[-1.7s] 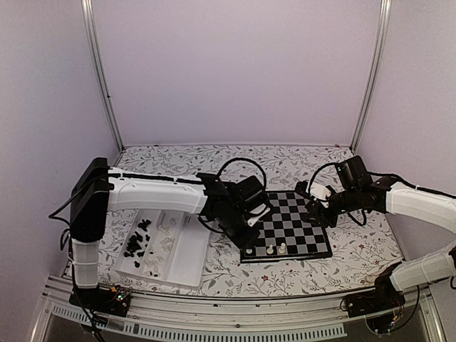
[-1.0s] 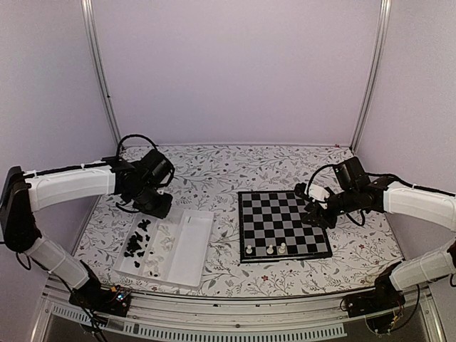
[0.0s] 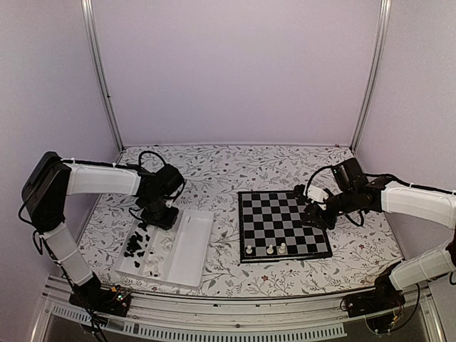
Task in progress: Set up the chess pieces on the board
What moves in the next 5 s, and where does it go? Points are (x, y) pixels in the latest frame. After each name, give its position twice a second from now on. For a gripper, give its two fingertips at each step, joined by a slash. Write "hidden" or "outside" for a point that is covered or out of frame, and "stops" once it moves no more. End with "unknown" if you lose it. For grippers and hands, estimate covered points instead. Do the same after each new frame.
white pawn: (162, 228) hidden (242, 232) (245, 233) (249, 237) (249, 241) stops
robot's left gripper: (163, 225)/(169, 227) (171, 217)/(174, 218) (229, 217)/(231, 219) (246, 229)/(249, 231) (246, 237)/(248, 238) (249, 238)/(251, 239) (248, 239)/(252, 243) (237, 213)/(244, 219) (172, 216)/(178, 219) (170, 229)/(175, 231) (170, 234)/(174, 236)

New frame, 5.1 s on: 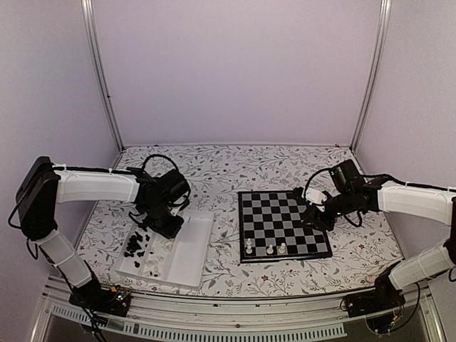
white pawn: (169, 240) (170, 241) (171, 243) hidden hidden hidden hidden hidden hidden hidden (260, 242)
robot's left gripper: (170, 234)/(174, 236) (171, 236)/(176, 239) (173, 239)/(177, 241) (177, 222)/(179, 223) (245, 221)/(247, 222) (263, 231)/(265, 234) (262, 238)/(264, 240) (261, 240)/(263, 243) (259, 242)/(261, 244) (258, 240)/(262, 245) (226, 218)/(232, 223)

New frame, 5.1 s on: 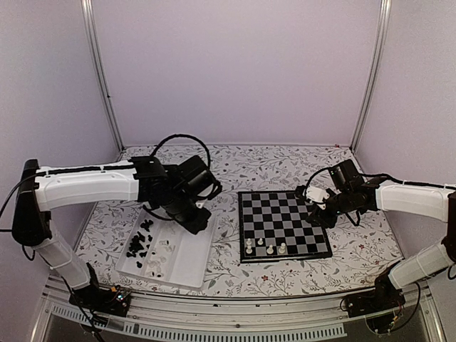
white pawn: (162, 259) (162, 259) (162, 259) hidden hidden hidden hidden (270, 242) stops
robot's left gripper: (199, 223)/(205, 227) (161, 245)/(168, 248) (160, 255)/(166, 258) (163, 252)/(165, 253) (227, 209)/(229, 210) (269, 226)/(270, 227) (272, 235)/(273, 236) (272, 239)/(273, 240) (271, 239)/(274, 242) (253, 213)/(259, 218) (173, 240)/(178, 243)
robot's right gripper: (308, 220)/(312, 209) (307, 221)/(312, 210) (307, 222)/(312, 211) (307, 222)/(312, 211) (314, 217)/(320, 207) (317, 213)/(324, 203) (317, 211)/(324, 201) (317, 211)/(324, 202) (317, 212)/(324, 202) (317, 212)/(323, 203) (302, 193)/(305, 181)

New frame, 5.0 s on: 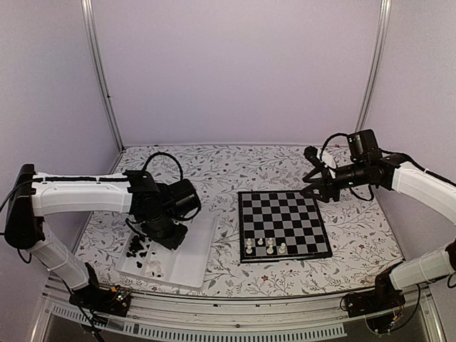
white pawn: (156, 264) (156, 264) (156, 264) hidden hidden hidden hidden hidden hidden (280, 239) (280, 239)
robot's left gripper: (170, 242)/(175, 244) (151, 253)/(156, 255) (154, 258)/(159, 261) (157, 262)/(159, 263) (198, 222)/(200, 223) (249, 221)/(250, 222) (273, 222)/(275, 223) (278, 233)/(279, 234) (277, 239)/(279, 240) (279, 239)/(281, 240) (278, 235)/(282, 238)
robot's right gripper: (301, 194)/(304, 181) (297, 216)/(298, 203) (297, 217)/(298, 203) (298, 218)/(299, 205) (298, 219)/(299, 206) (299, 218)/(301, 205) (301, 215)/(304, 202) (305, 211)/(309, 197) stops

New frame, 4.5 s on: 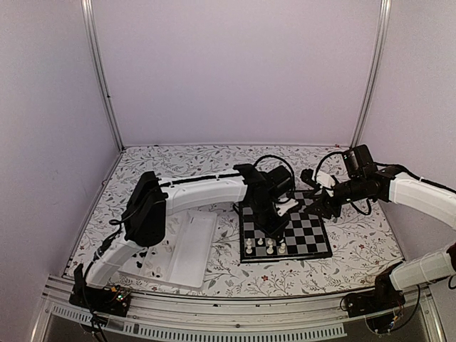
robot's left gripper: (279, 239)/(281, 240) (278, 235)/(282, 238) (205, 204)/(212, 207) (155, 248)/(161, 251) (149, 260)/(160, 264) (148, 262)/(158, 265) (151, 259)/(159, 263) (144, 262)/(154, 265) (145, 262)/(154, 265) (150, 260)/(160, 264) (144, 261)/(154, 266)

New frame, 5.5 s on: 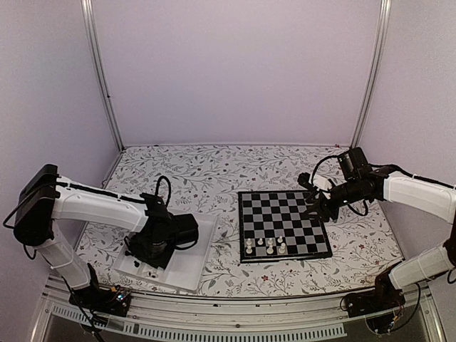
white chess piece: (150, 267) (150, 266) hidden hidden hidden hidden hidden (258, 225) stops
robot's left gripper: (149, 260)/(153, 262) (150, 254)/(156, 257) (144, 260)/(152, 264) (149, 261)/(152, 263) (211, 207)/(214, 209) (252, 214)/(254, 216) (256, 220)/(259, 222) (242, 187)/(254, 195) (184, 155)/(202, 162) (185, 144)/(204, 152) (188, 151)/(206, 159)
robot's right gripper: (304, 215)/(307, 201) (304, 215)/(307, 202) (304, 216)/(307, 202) (304, 216)/(307, 202) (304, 215)/(307, 202) (304, 215)/(308, 202) (303, 218)/(307, 205) (292, 214)/(295, 201) (267, 212)/(268, 200) (260, 227)/(261, 215) (258, 225)/(259, 220)

